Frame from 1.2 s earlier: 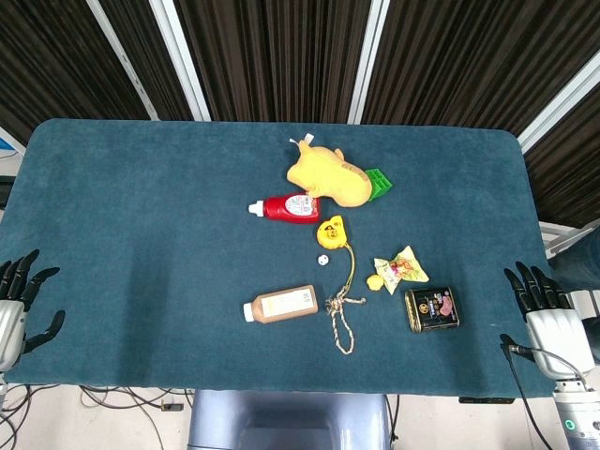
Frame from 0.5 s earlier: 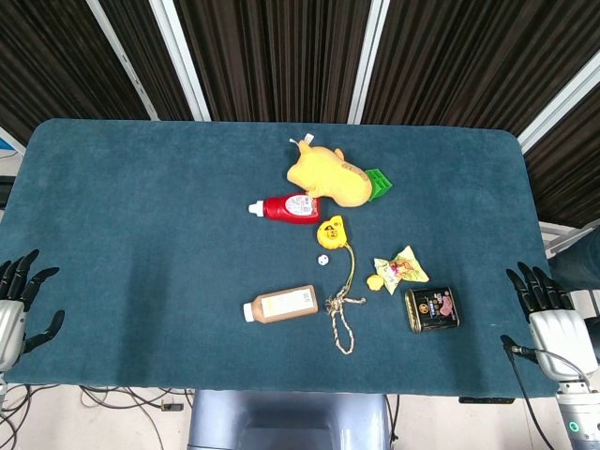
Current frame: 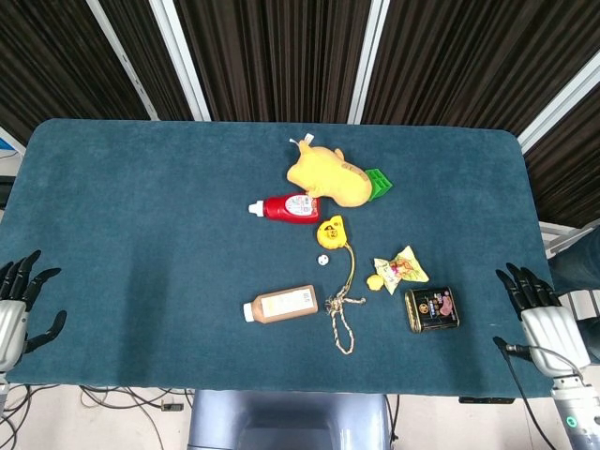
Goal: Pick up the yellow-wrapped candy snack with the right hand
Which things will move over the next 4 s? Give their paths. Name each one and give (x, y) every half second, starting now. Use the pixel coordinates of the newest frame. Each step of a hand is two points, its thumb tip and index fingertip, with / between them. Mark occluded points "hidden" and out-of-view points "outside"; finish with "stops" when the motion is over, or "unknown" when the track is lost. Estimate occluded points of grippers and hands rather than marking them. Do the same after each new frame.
yellow-wrapped candy snack: (400, 269) (400, 269) (400, 269) (400, 269) (402, 268) (402, 265) (397, 262) (387, 255) (390, 236)
right robot hand: (495, 337)/(497, 271) (444, 315)/(431, 251) (393, 299)/(376, 245) (380, 294)/(367, 244) (385, 287)/(377, 249) (389, 281)/(386, 252) (391, 279)/(382, 247) (382, 274)/(375, 236) (385, 255)/(384, 212)

